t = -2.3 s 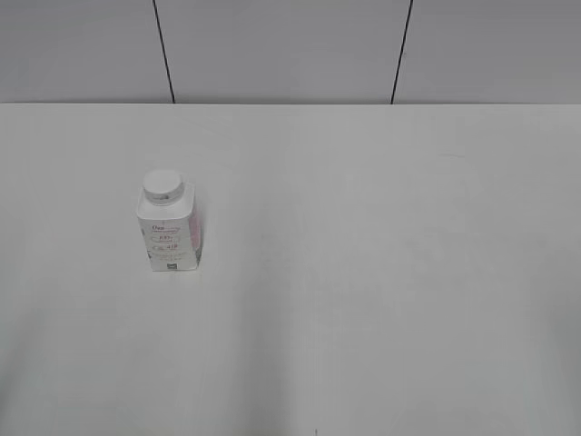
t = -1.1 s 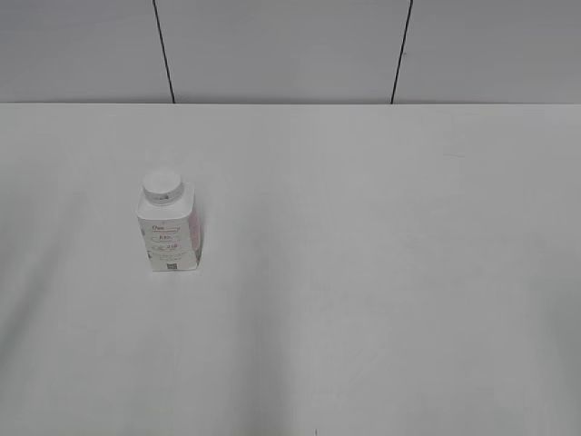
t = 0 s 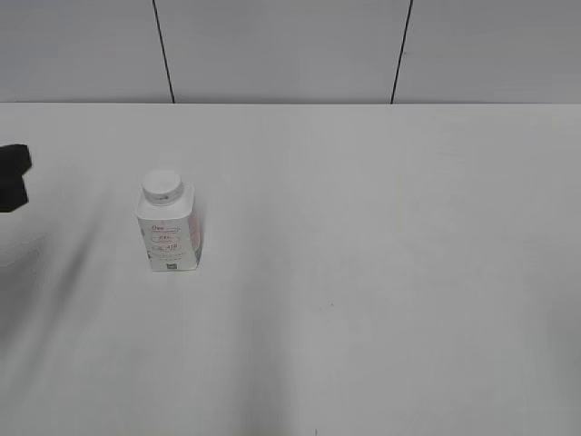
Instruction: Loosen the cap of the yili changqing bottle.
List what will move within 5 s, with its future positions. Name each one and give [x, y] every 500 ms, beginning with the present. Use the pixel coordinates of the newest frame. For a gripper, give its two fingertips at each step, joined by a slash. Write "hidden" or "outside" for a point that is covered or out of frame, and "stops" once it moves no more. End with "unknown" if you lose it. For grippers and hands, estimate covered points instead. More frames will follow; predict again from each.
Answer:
white yogurt drink bottle: [170, 223] [170, 223] [170, 223] [170, 223] [170, 222] [170, 220] [170, 219] [172, 220] [176, 223] [194, 225] [259, 224]
robot's left gripper: outside/[26, 160] [103, 206]/[127, 222] [90, 215]/[111, 232] [133, 224]/[151, 253] [123, 209]/[139, 230] [133, 207]/[150, 229] [152, 213]/[163, 237] [181, 217]/[188, 243] [191, 231]/[197, 254] [209, 236]/[213, 256] [279, 234]/[282, 259]

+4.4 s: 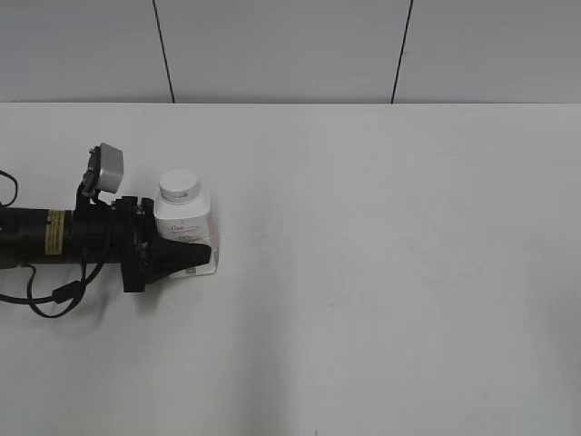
white yogurt drink bottle: [186, 225] [251, 224] [296, 225] [297, 229] stops
robot's left gripper: [204, 234]/[208, 254] [269, 238]/[272, 262] [306, 228]/[312, 253] [305, 240]/[312, 264] stops
robot's right gripper: outside outside outside outside outside outside outside outside outside [531, 130]/outside [382, 114]/[437, 128]

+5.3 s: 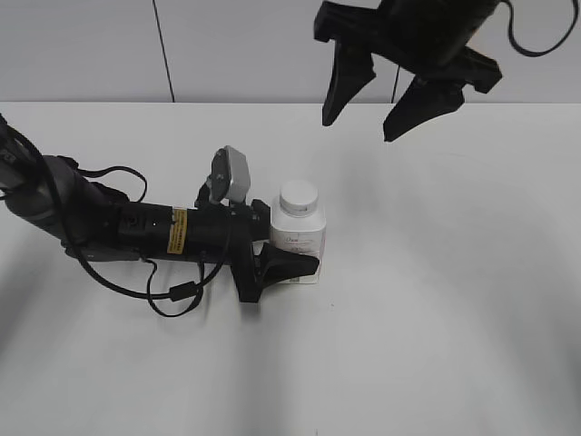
robot's right gripper: [325, 122]/[379, 135] [284, 153]/[336, 162] [276, 169]/[327, 176] [276, 167]/[327, 173] [279, 188]/[328, 193] [269, 200]/[318, 204] [274, 201]/[316, 204] [275, 204]/[317, 206] [279, 204]/[316, 206] [281, 206]/[316, 203] [289, 215]/[310, 196]

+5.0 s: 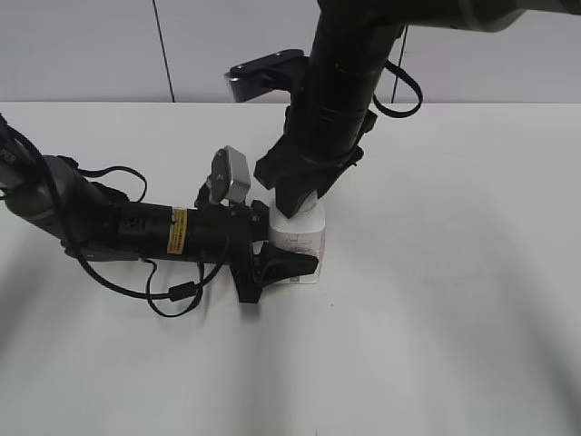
robot's right gripper: [288, 214]/[311, 196] [298, 219]/[305, 193] [303, 221]/[301, 193] [304, 222]/[302, 194] [303, 229]/[301, 191] [301, 218]/[306, 179] [289, 191]/[332, 173] [280, 178]/[333, 177] [269, 186]/[322, 188] [272, 190]/[324, 191] [272, 198]/[324, 199]

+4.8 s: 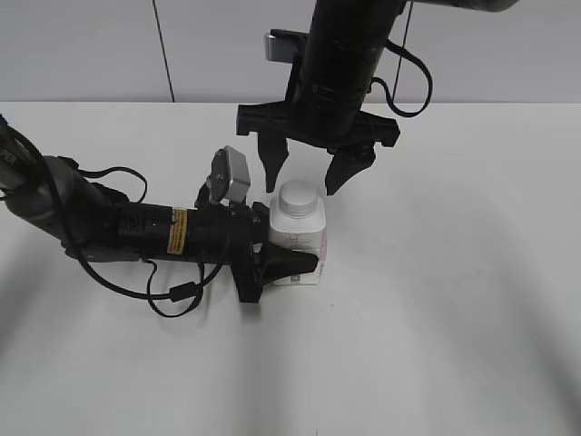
robot's right gripper: [271, 189]/[324, 191] [274, 206]/[326, 206] [280, 205]/[318, 206] [282, 209]/[315, 201] [292, 216]/[308, 194] [298, 218]/[302, 192] [300, 218]/[301, 191] [298, 218]/[300, 192] [298, 218]/[300, 191] [295, 220]/[298, 190] [291, 225]/[297, 188]

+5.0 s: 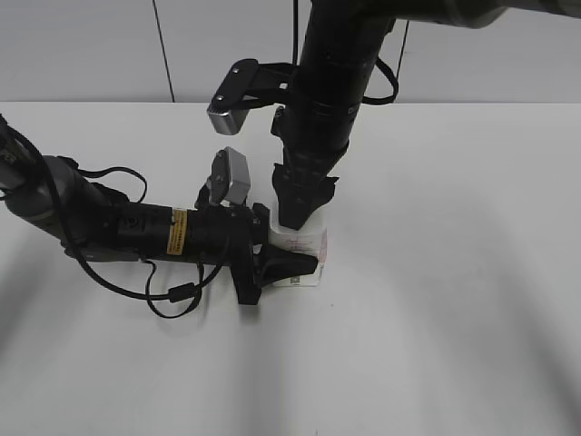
robot's right gripper: [291, 225]/[297, 188] [291, 214]/[298, 178] [276, 171]/[300, 141] [265, 158]/[313, 147] [257, 157]/[307, 152] [259, 162]/[310, 158] [265, 179]/[316, 175] [270, 198]/[321, 193] [270, 200]/[321, 195] [276, 201]/[316, 198] [282, 203]/[314, 196]

